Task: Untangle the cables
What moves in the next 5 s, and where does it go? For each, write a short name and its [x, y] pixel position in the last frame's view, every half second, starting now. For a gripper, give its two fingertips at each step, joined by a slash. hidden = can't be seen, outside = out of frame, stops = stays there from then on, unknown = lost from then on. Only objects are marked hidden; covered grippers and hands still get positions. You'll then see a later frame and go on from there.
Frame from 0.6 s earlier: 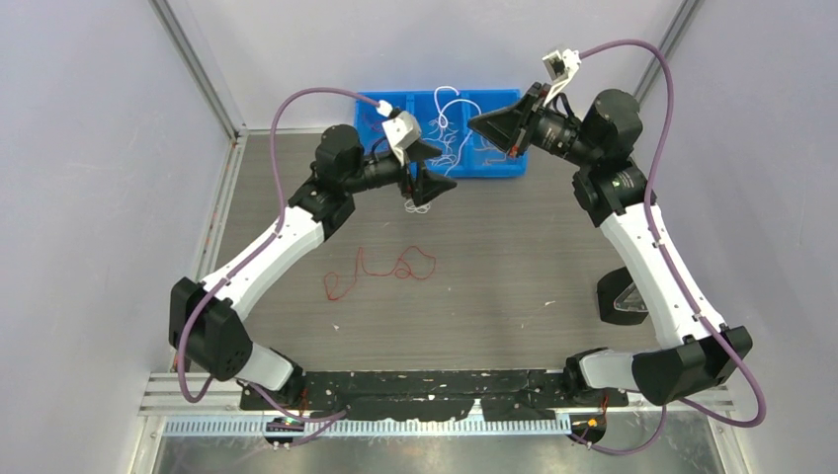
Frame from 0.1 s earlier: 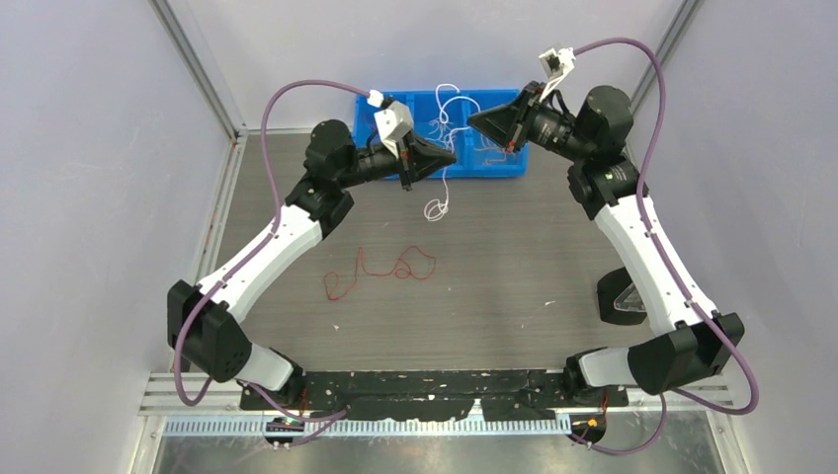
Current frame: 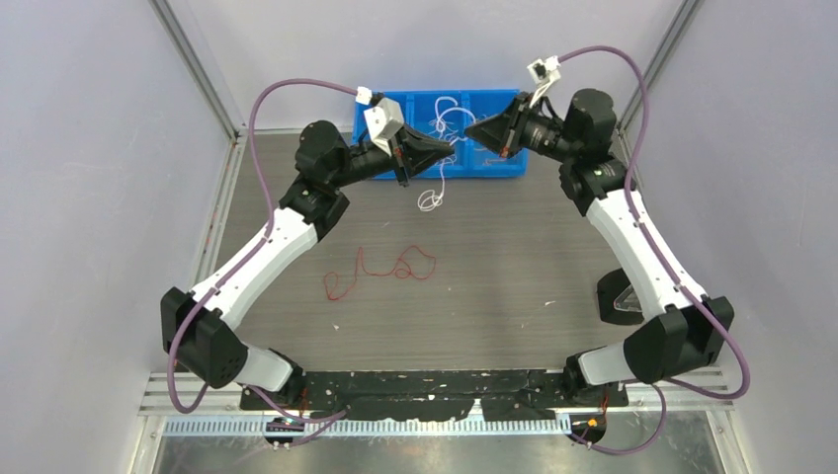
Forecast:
white cable: [444, 149] [442, 138] [441, 126] [443, 120] [441, 131] stops
red cable: [381, 271] [381, 271] [381, 271] [381, 271] [381, 271] [381, 271] [381, 271] [382, 266] [384, 206] [386, 114] [381, 84]
robot's left gripper: [454, 147]/[455, 148] [445, 115]/[446, 116] [443, 86]/[444, 87] [447, 74]/[449, 75] [405, 99]/[431, 115] [353, 205]/[373, 232] [346, 255]/[372, 261] [362, 256]/[363, 256] [368, 169]/[368, 169] [376, 79]/[377, 80] [374, 27]/[375, 27]
robot's right gripper: [464, 133]/[465, 132] [460, 163]/[475, 159] [509, 163]/[534, 160] [521, 170]/[549, 168] [517, 177]/[543, 172] [485, 216]/[505, 202] [485, 228]/[505, 212] [492, 233]/[512, 215] [491, 228]/[511, 210] stops

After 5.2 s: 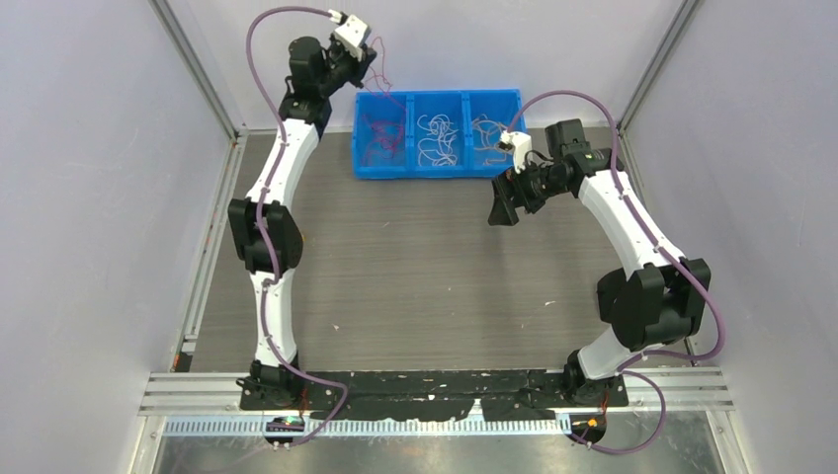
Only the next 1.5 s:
red cable: [384, 92] [384, 128] [384, 141] [384, 141]
robot's left gripper: [375, 51]/[376, 52] [373, 95]/[375, 96] [349, 88]/[379, 104] [305, 119]/[341, 132]
robot's right gripper: [490, 222]/[510, 205] [491, 223]/[512, 206] [491, 225]/[513, 208] [509, 192]/[536, 181]

